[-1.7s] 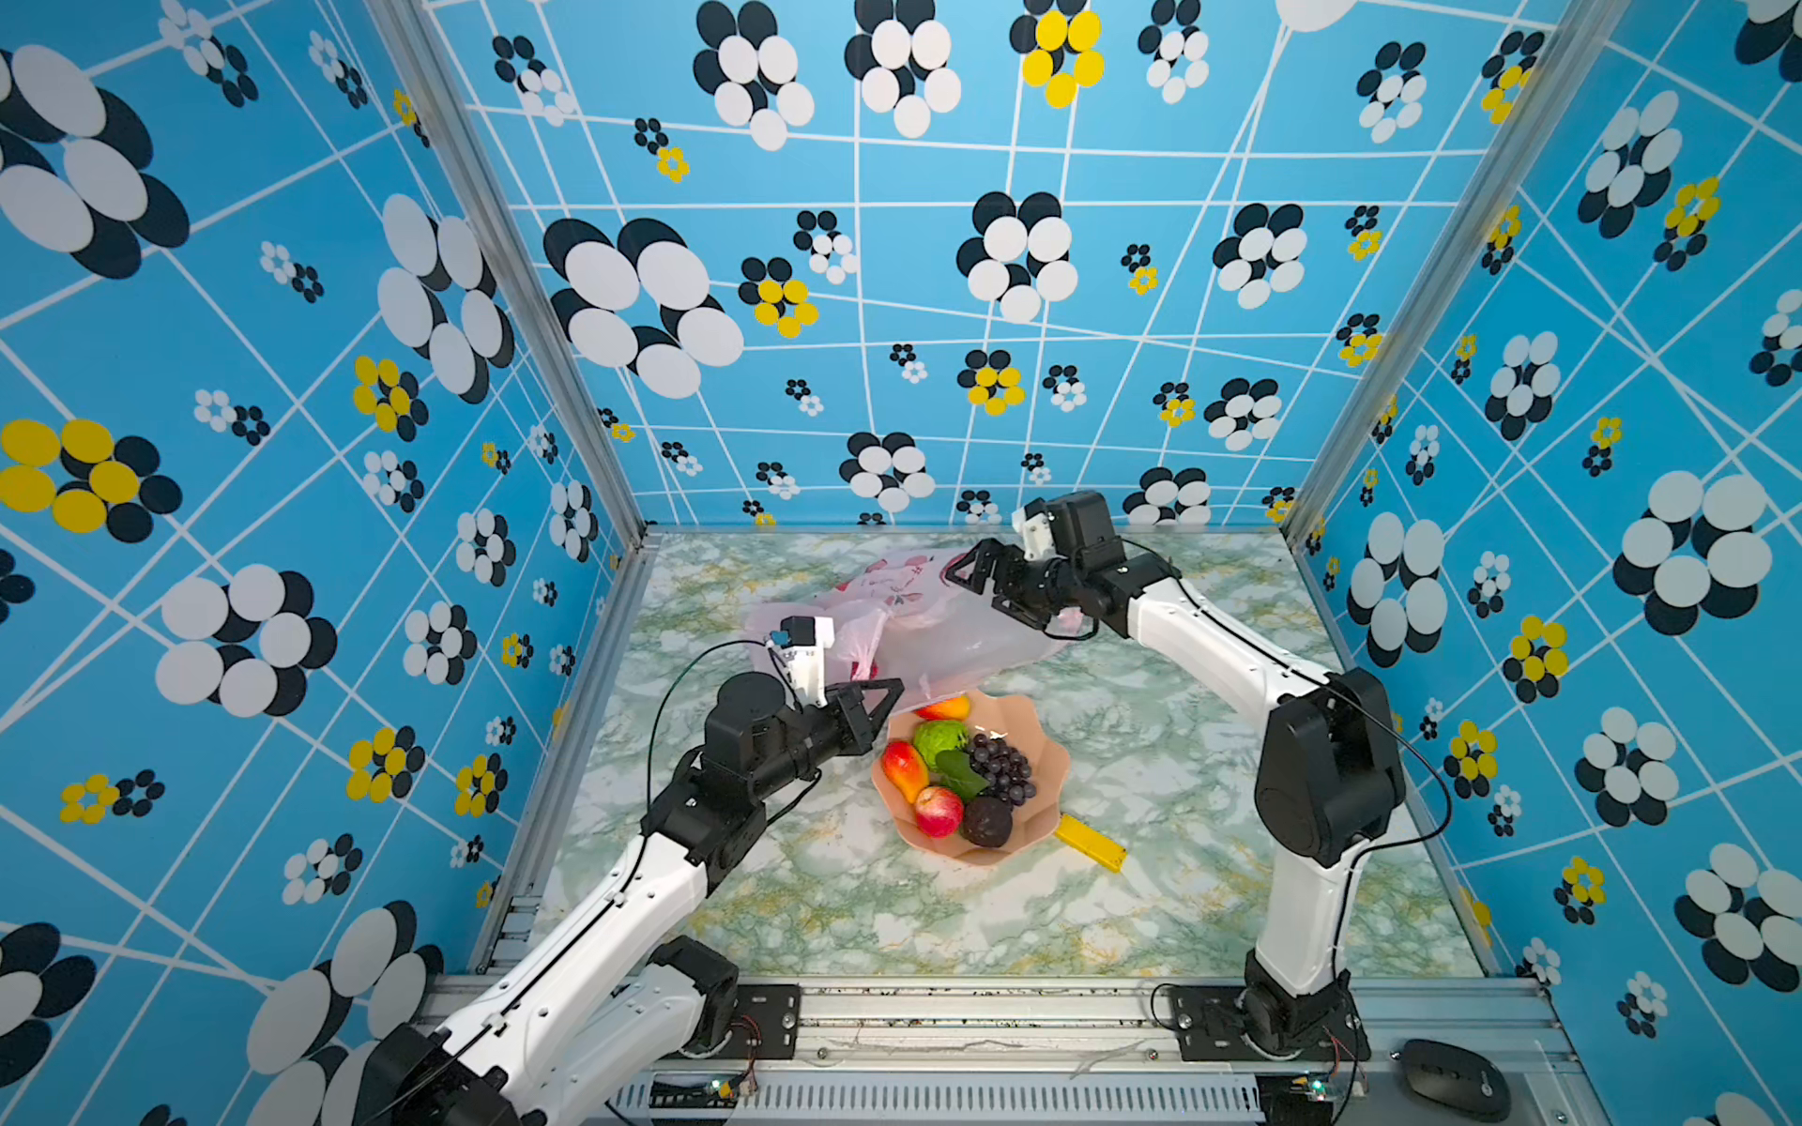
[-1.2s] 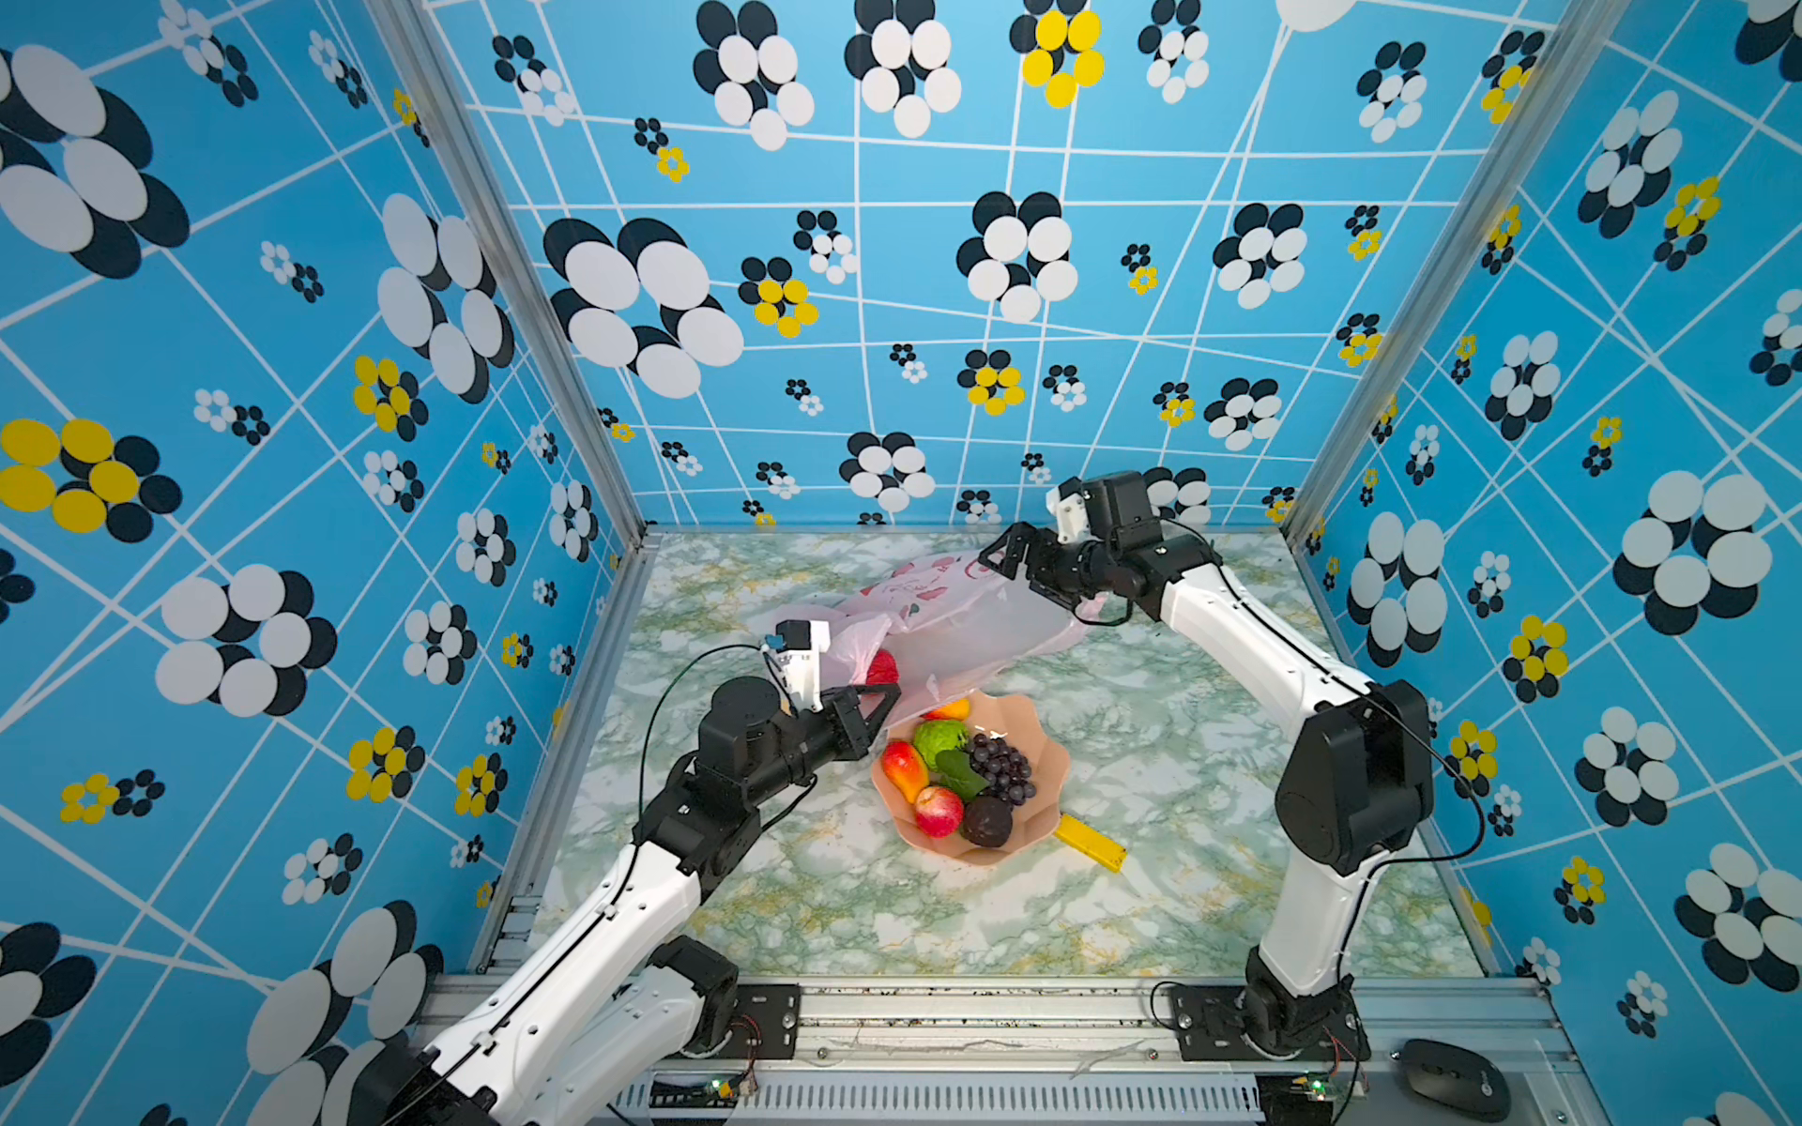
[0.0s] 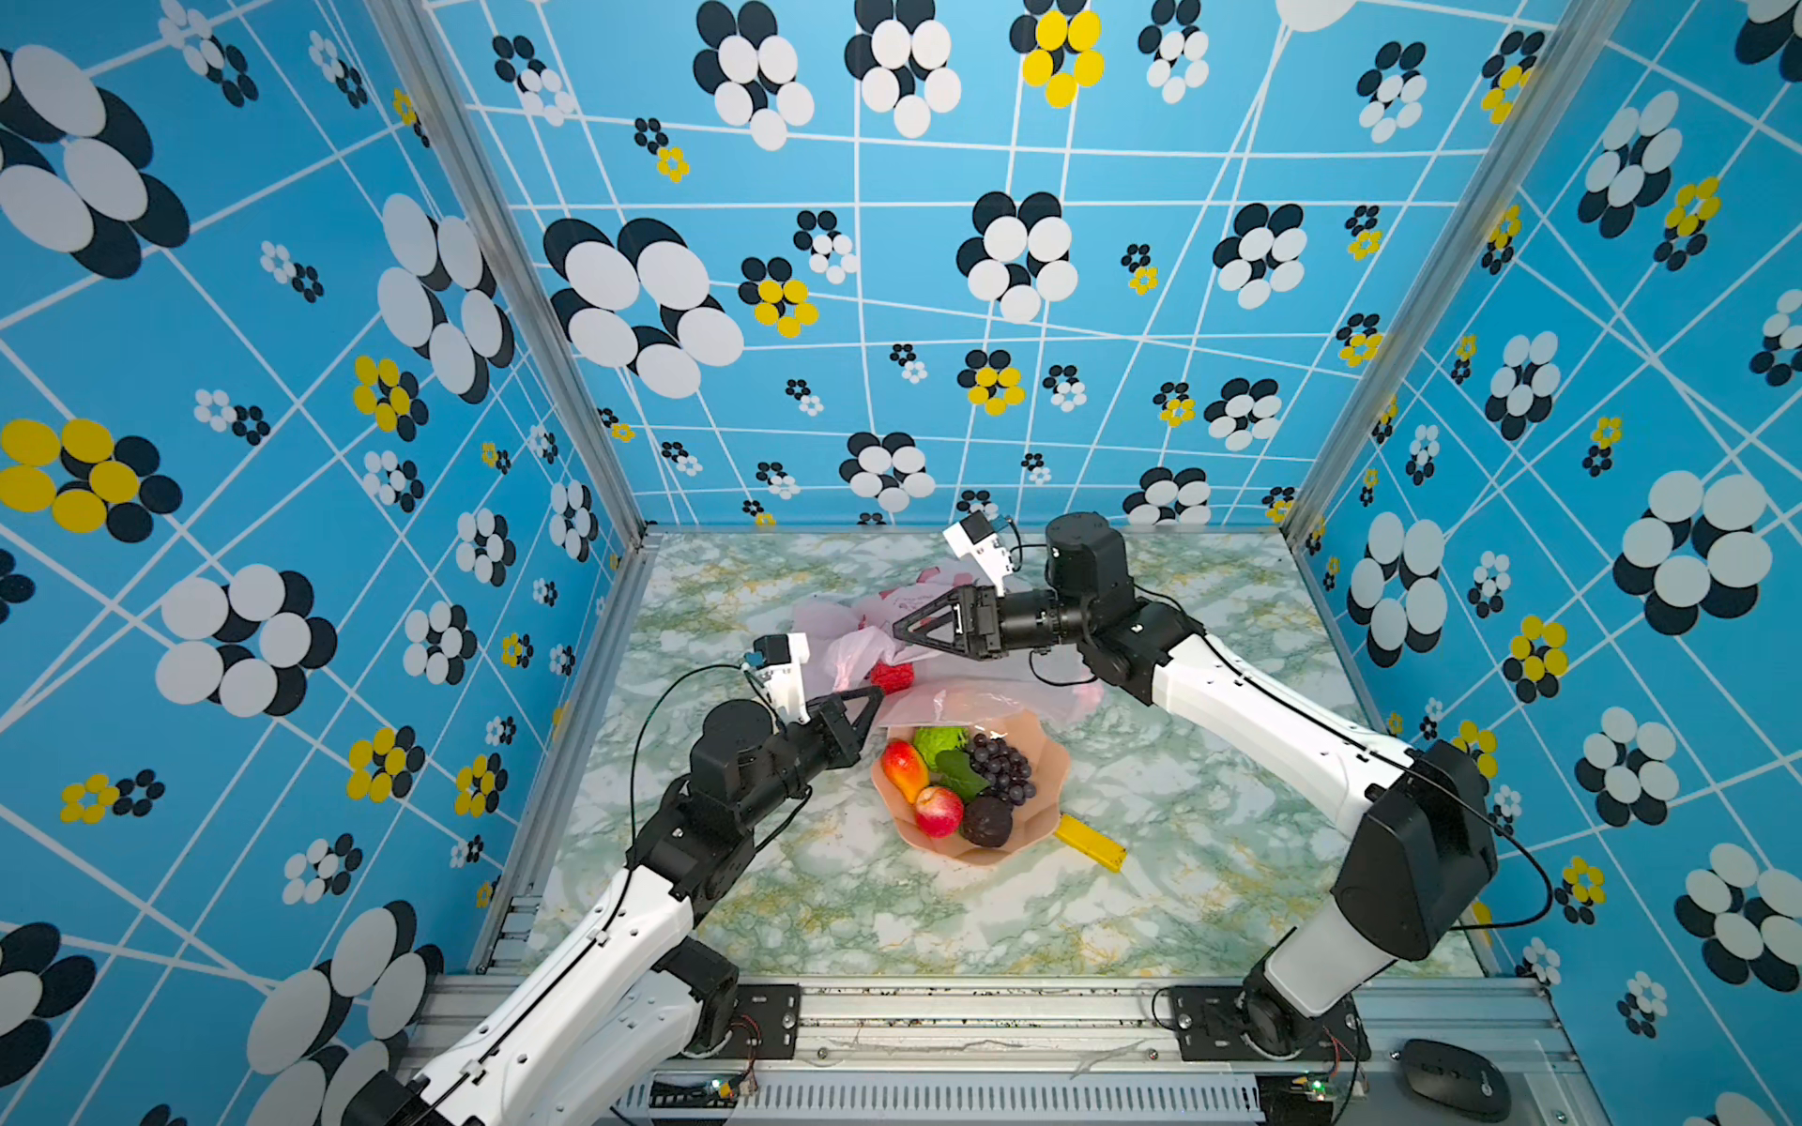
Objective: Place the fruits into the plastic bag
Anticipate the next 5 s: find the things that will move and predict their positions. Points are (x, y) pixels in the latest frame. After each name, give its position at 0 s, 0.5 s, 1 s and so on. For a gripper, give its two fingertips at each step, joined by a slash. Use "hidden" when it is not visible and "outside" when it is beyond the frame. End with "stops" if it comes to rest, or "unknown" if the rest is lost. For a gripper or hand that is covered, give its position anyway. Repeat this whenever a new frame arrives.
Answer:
dark avocado: (986, 819) (986, 819) (986, 819) (986, 819) (987, 810) (992, 771) (988, 717) (970, 674) (951, 631) stops
robot's left gripper: (883, 689)/(883, 689) (881, 687)/(881, 687) (891, 688)/(891, 688) (889, 687)/(889, 687) (889, 688)/(889, 688) (889, 688)/(889, 688) (885, 688)/(885, 688) (888, 676)/(888, 676) (894, 677)/(894, 677) (903, 664)/(903, 664) (917, 642)/(917, 642)
robot's right gripper: (895, 631)/(915, 637) (968, 705)/(1006, 704) (996, 813)/(1056, 818) (973, 816)/(1023, 820) (969, 812)/(1003, 816) (980, 773)/(1011, 779) (982, 698)/(1011, 708) (934, 693)/(961, 705) (937, 617)/(962, 633) (934, 626)/(964, 636) (929, 630)/(963, 623)

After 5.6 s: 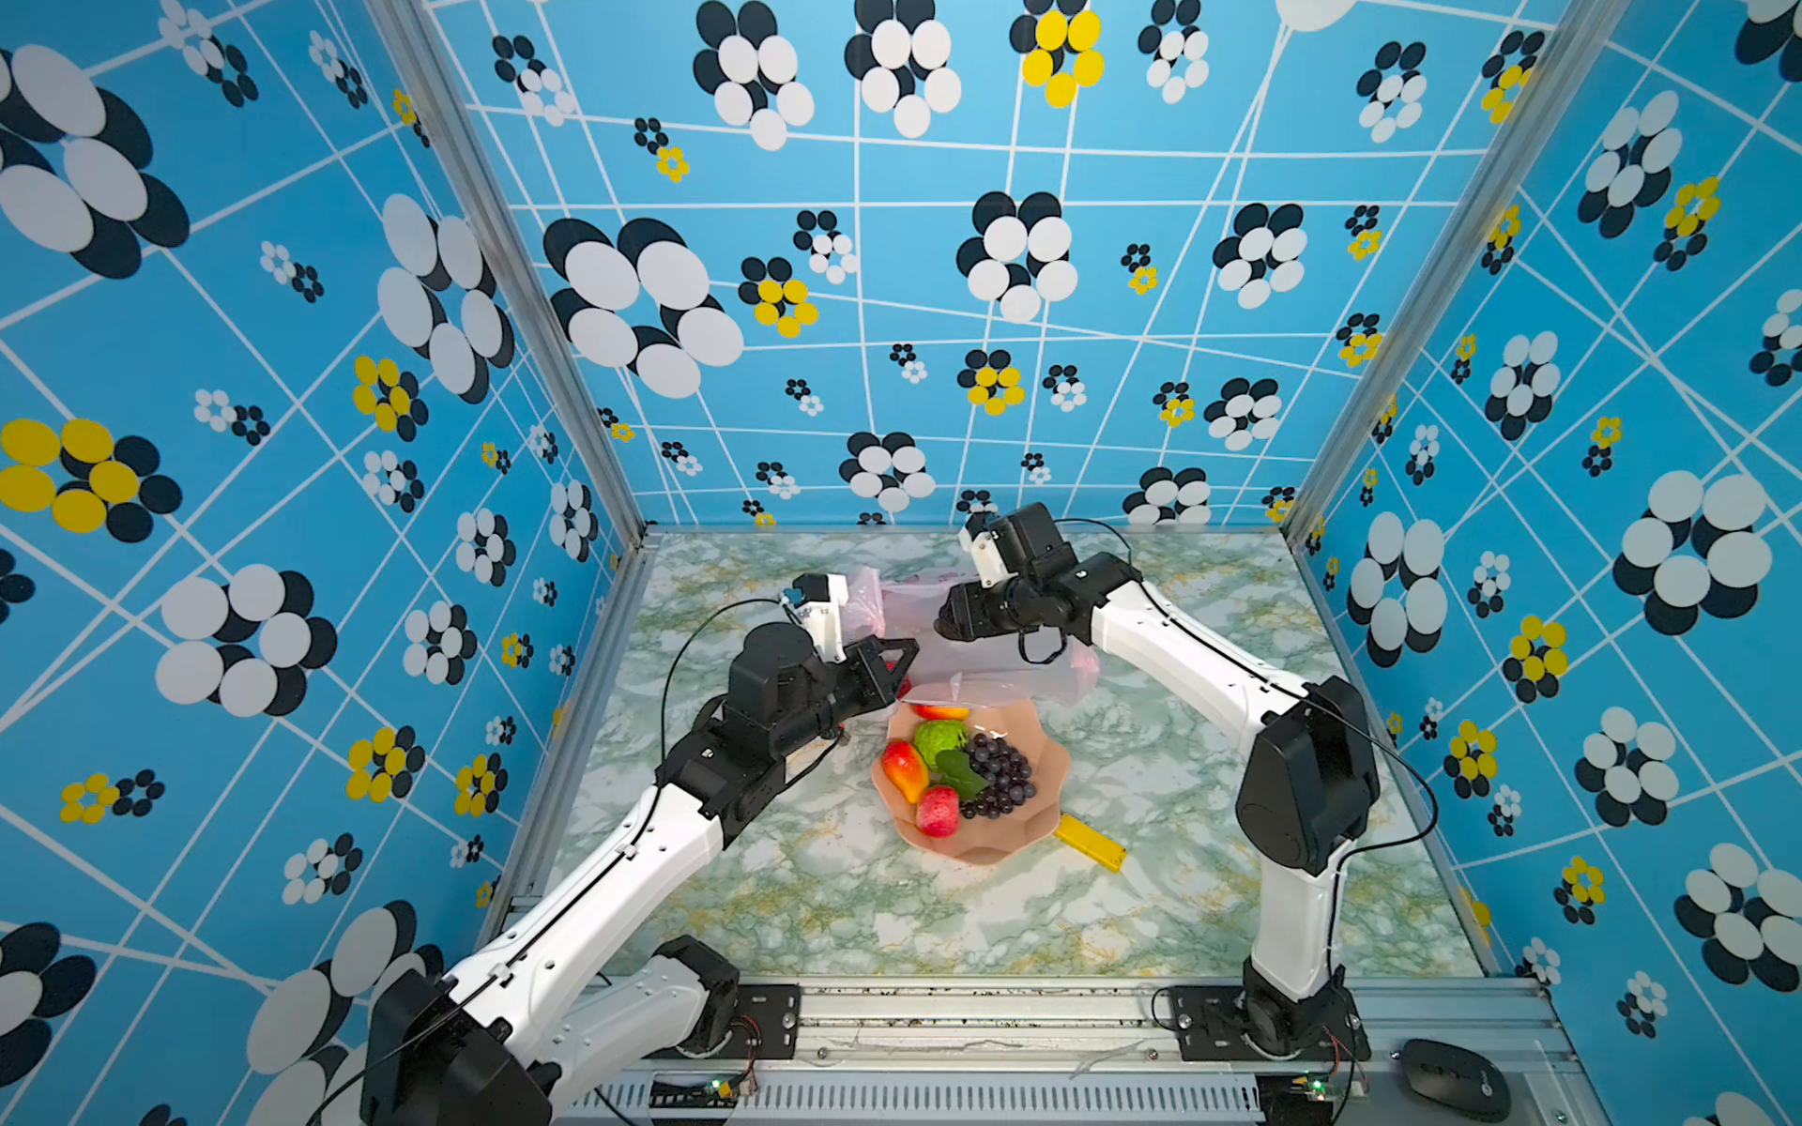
dark avocado: (955, 619) (933, 647) (923, 664) stops
robot's left gripper: (918, 642)/(918, 642) (919, 638)/(919, 638) (921, 634)/(921, 634) (919, 643)/(919, 643) (899, 682)/(899, 682) (890, 693)/(890, 693) stops
robot's right gripper: (941, 618)/(975, 612) (943, 602)/(979, 599) (935, 620)/(982, 617) (987, 636)/(1039, 634) (1056, 711)/(1109, 718) (971, 783)/(1029, 777) (925, 810)/(983, 804) (915, 817)/(972, 809) (917, 818)/(962, 809) (920, 812)/(956, 805) (927, 798)/(963, 792)

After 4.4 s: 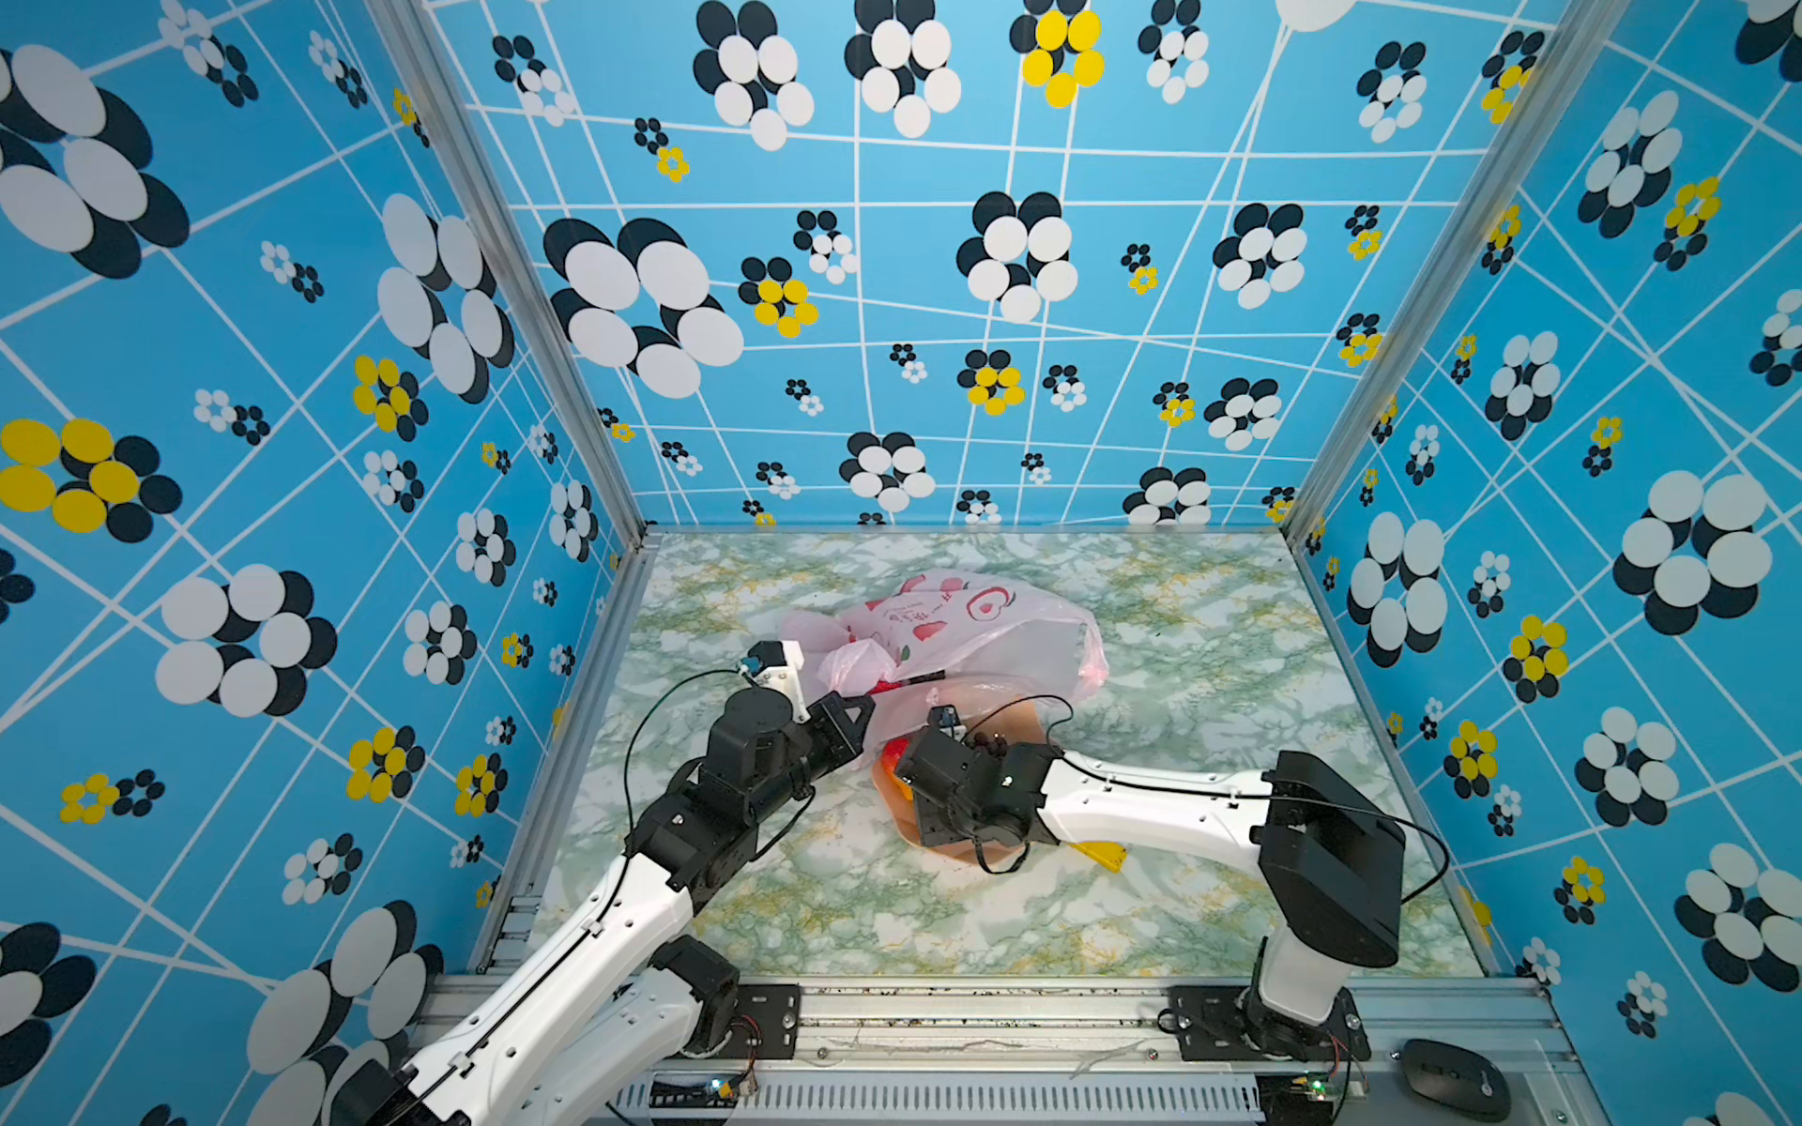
red-yellow peach: hidden hidden (960, 752) (914, 690) (881, 671) hidden hidden hidden hidden hidden hidden
robot's right gripper: (920, 814)/(956, 807) (924, 800)/(960, 794) (941, 748)/(976, 747) (903, 690)/(935, 690) (879, 670)/(916, 671) (909, 639)/(953, 639) (982, 718)/(1027, 712) (933, 785)/(974, 771) (874, 778)/(912, 754) (874, 776)/(911, 746) (897, 790)/(932, 760)

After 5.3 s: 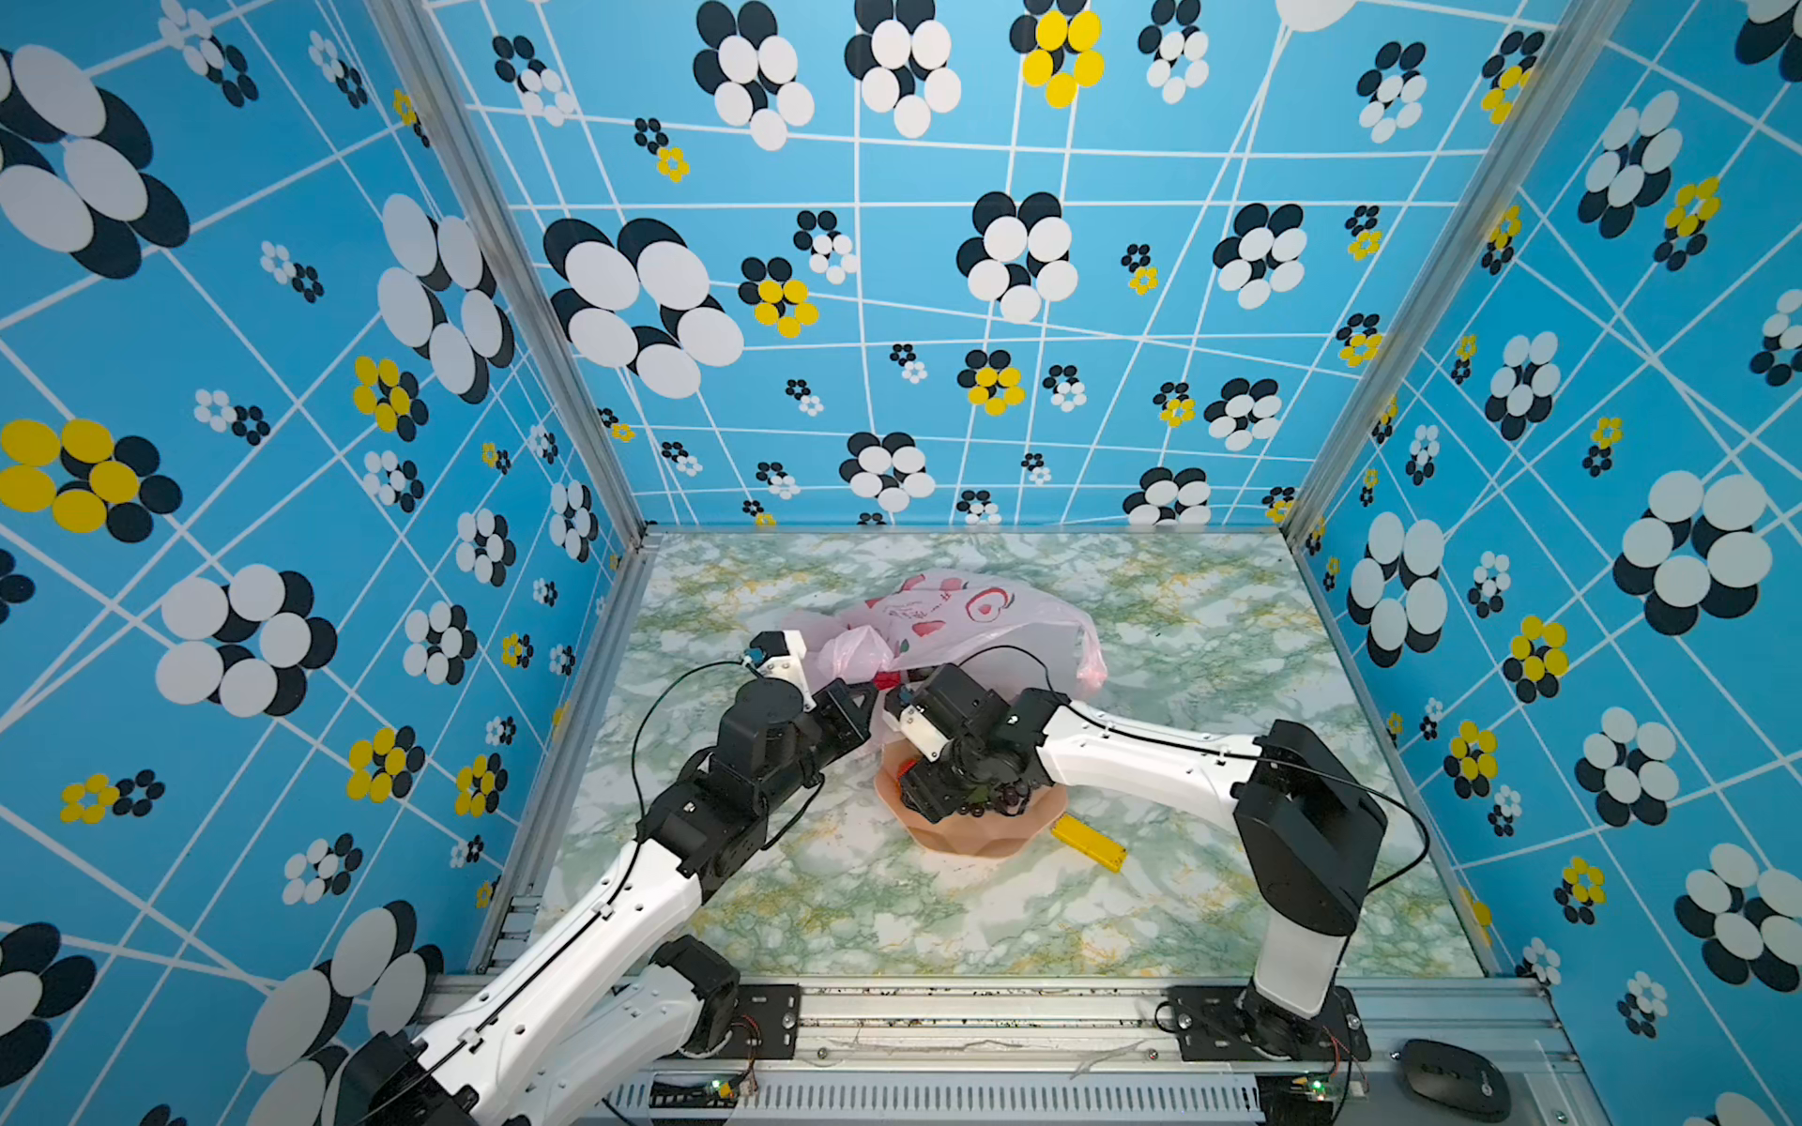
red-orange mango: (926, 791) (927, 791) (928, 793) (932, 774) (945, 705) (953, 671) (957, 644) (960, 648) hidden hidden hidden
robot's left gripper: (878, 684)/(878, 684) (877, 683)/(877, 683) (882, 681)/(882, 681) (882, 681)/(882, 681) (880, 678)/(880, 678) (884, 676)/(884, 676) (885, 677)/(885, 677) (892, 674)/(892, 674) (885, 596)/(885, 596) (887, 570)/(887, 570) (892, 571)/(892, 571)
robot's right gripper: (906, 802)/(939, 771) (902, 798)/(931, 773) (905, 802)/(930, 780) (910, 769)/(934, 757) (929, 681)/(949, 684) (934, 662)/(955, 675) (949, 603)/(980, 629) (951, 587)/(974, 601) (952, 741)/(966, 700) (912, 729)/(927, 680) (917, 716)/(934, 669)

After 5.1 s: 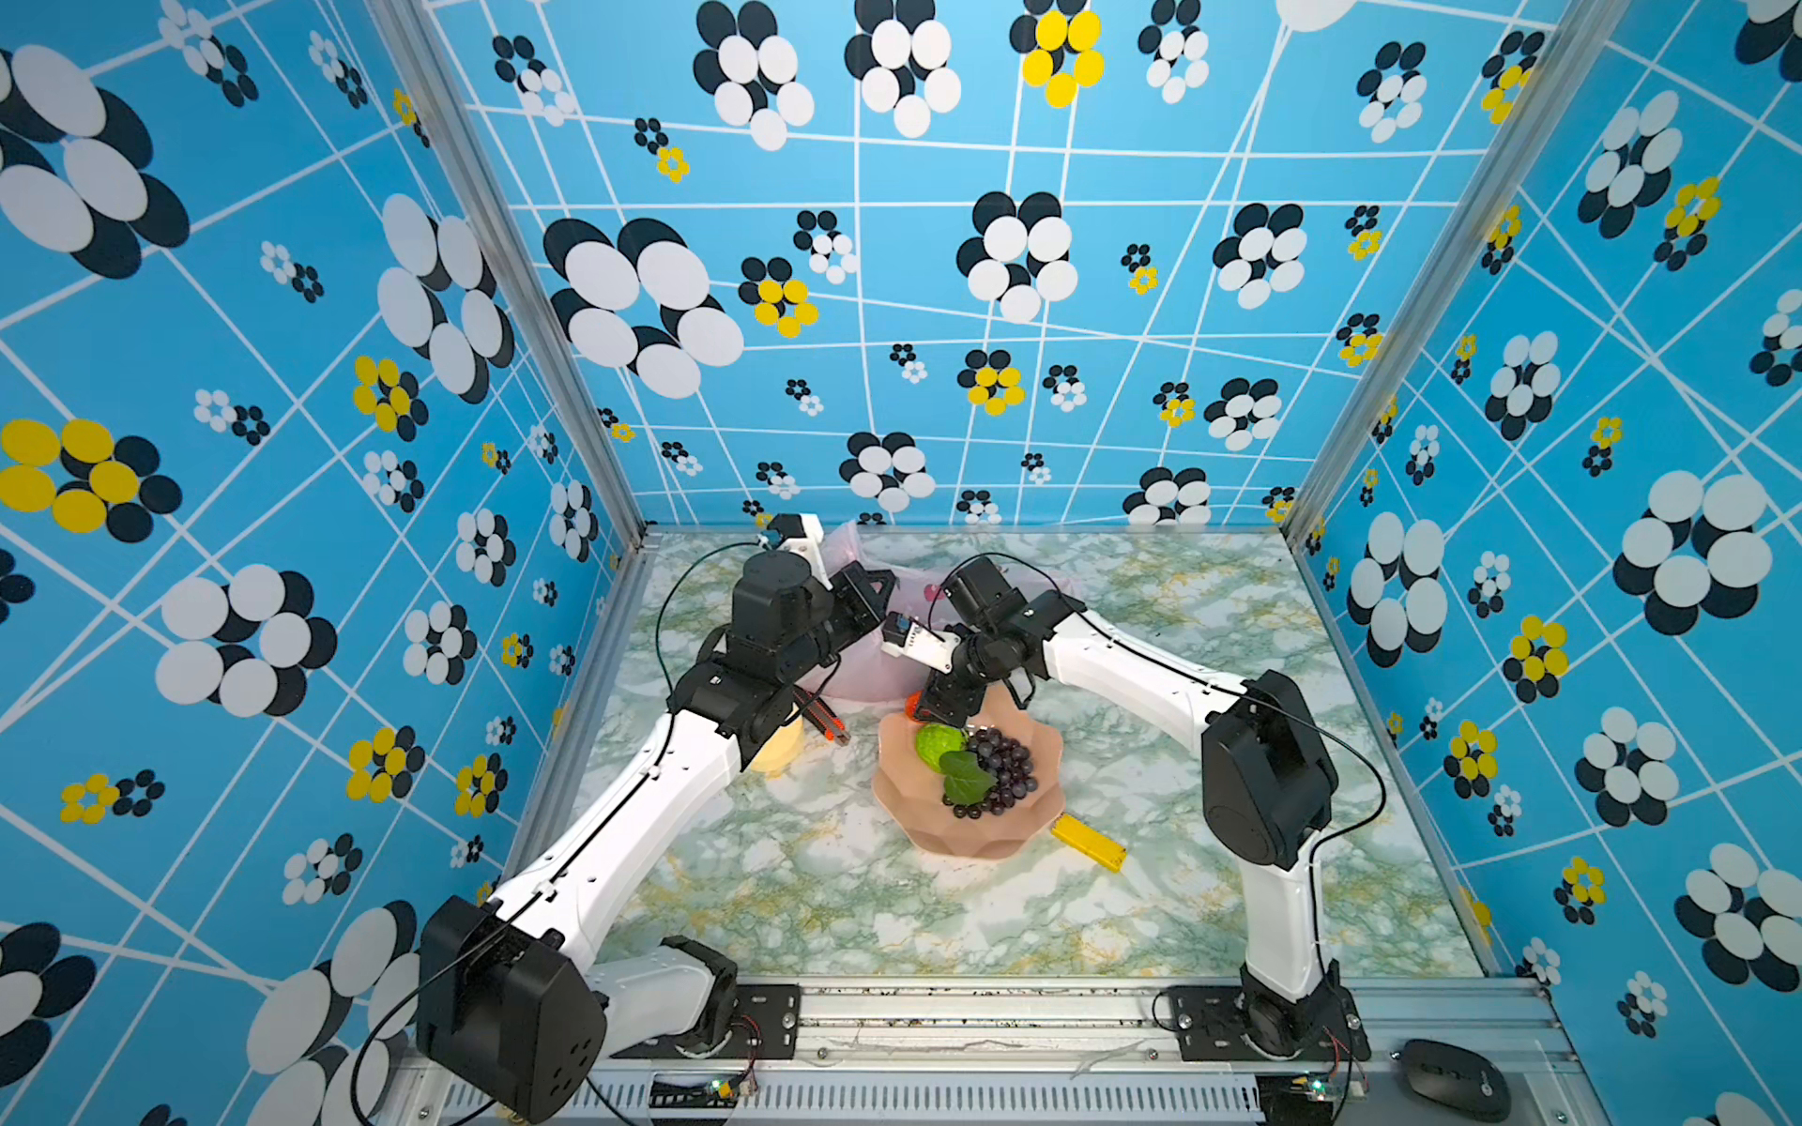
pink plastic bag: (924, 619) (924, 619) (924, 619) (924, 619) (937, 631) (946, 639) (951, 644) stops
red-yellow mango: (935, 709) (935, 709) (935, 707) (945, 691) (950, 686) (926, 643) (921, 671) stops
robot's left gripper: (893, 572)/(893, 572) (897, 573)/(897, 573) (898, 575)/(898, 575) (900, 577)/(900, 577) (906, 609)/(906, 609) (922, 656)/(922, 656) (915, 663)/(915, 663) (908, 664)/(908, 664) stops
robot's right gripper: (917, 715)/(934, 668) (923, 728)/(938, 683) (926, 717)/(937, 687) (935, 701)/(946, 675) (952, 702)/(966, 687) (919, 625)/(932, 627) (910, 651)/(930, 660) (906, 632)/(939, 642) (992, 671)/(1028, 626) (1027, 770)/(1064, 725) (982, 805)/(1010, 753)

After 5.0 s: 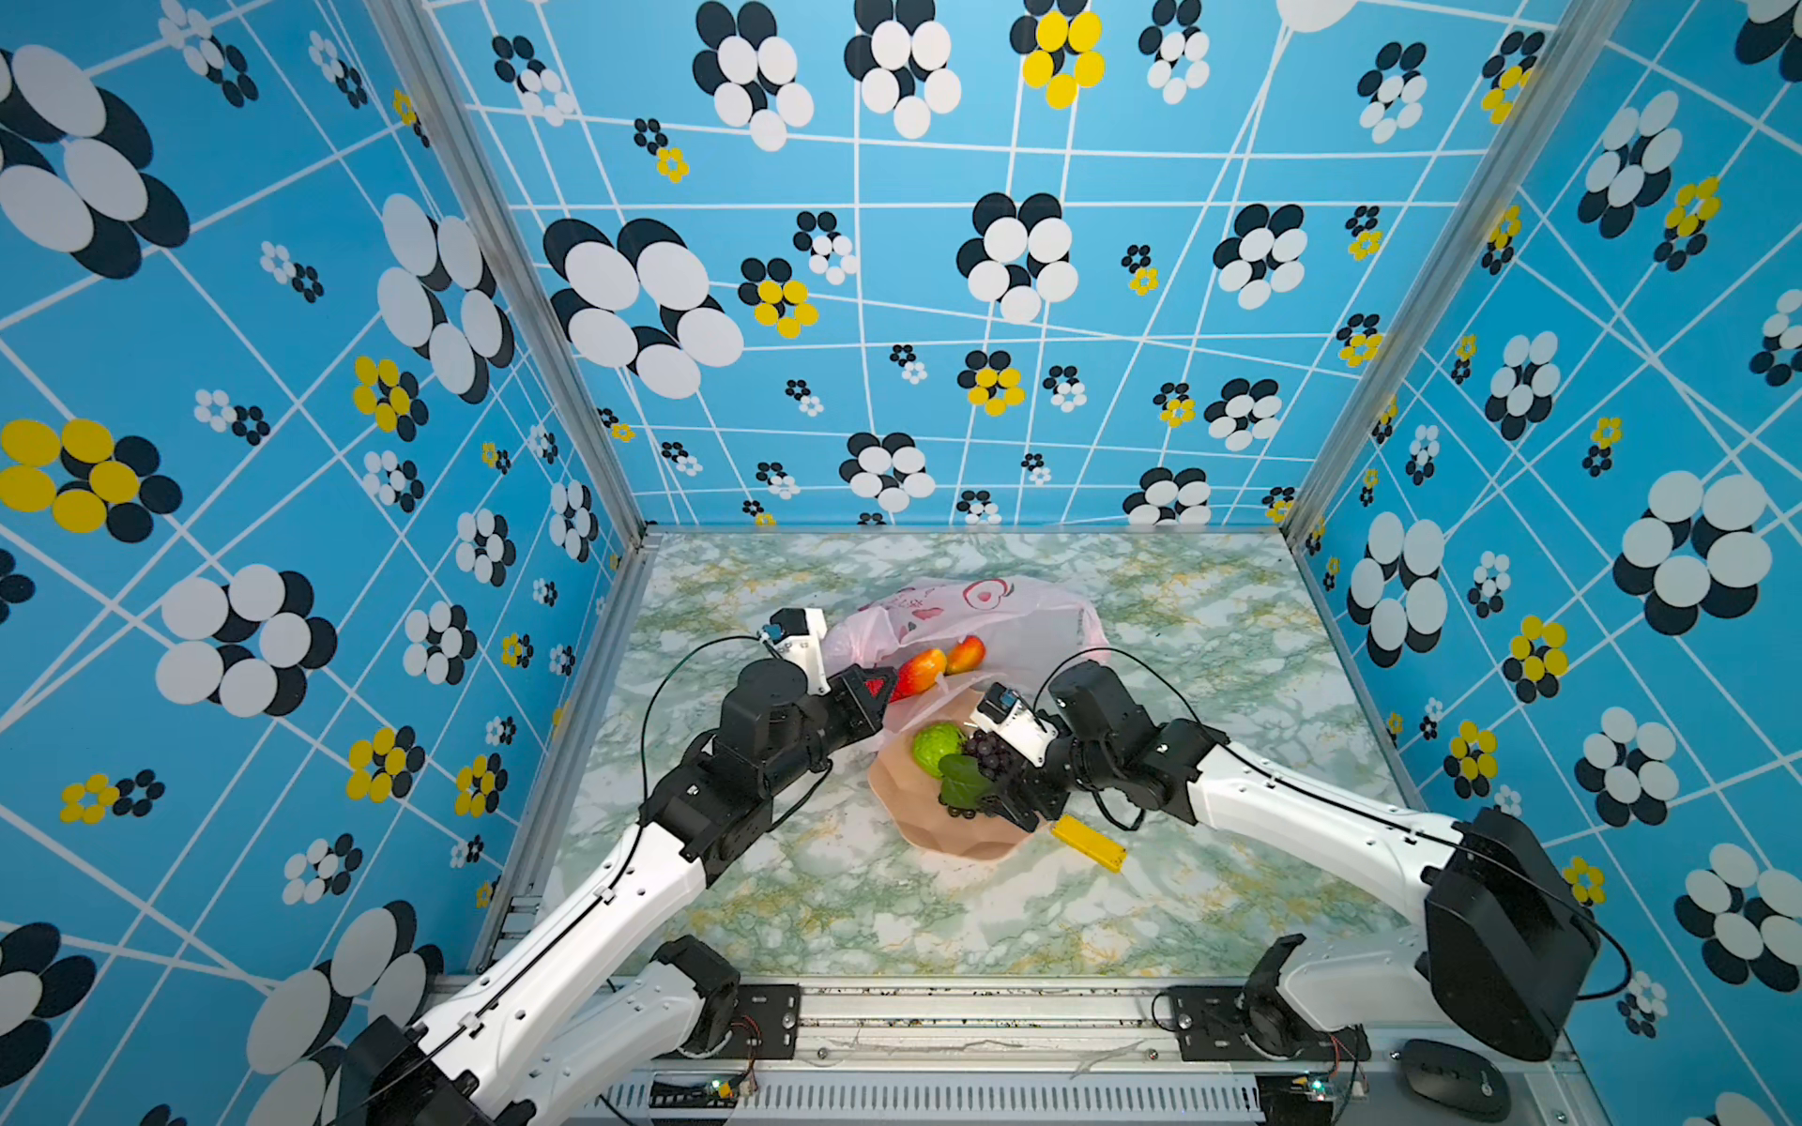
round green fruit: (935, 746) (935, 746) (935, 746) (932, 746) (930, 741) (949, 708) (975, 680) (951, 665) (941, 672) (933, 669) (943, 657)
robot's right gripper: (978, 801)/(1006, 749) (942, 768)/(969, 716) (927, 767)/(954, 716) (929, 763)/(948, 726) (919, 753)/(938, 719) (940, 716)/(958, 696) (975, 694)/(987, 676) (942, 669)/(960, 660) (933, 678)/(953, 669) (925, 671)/(951, 660) (929, 652)/(975, 639)

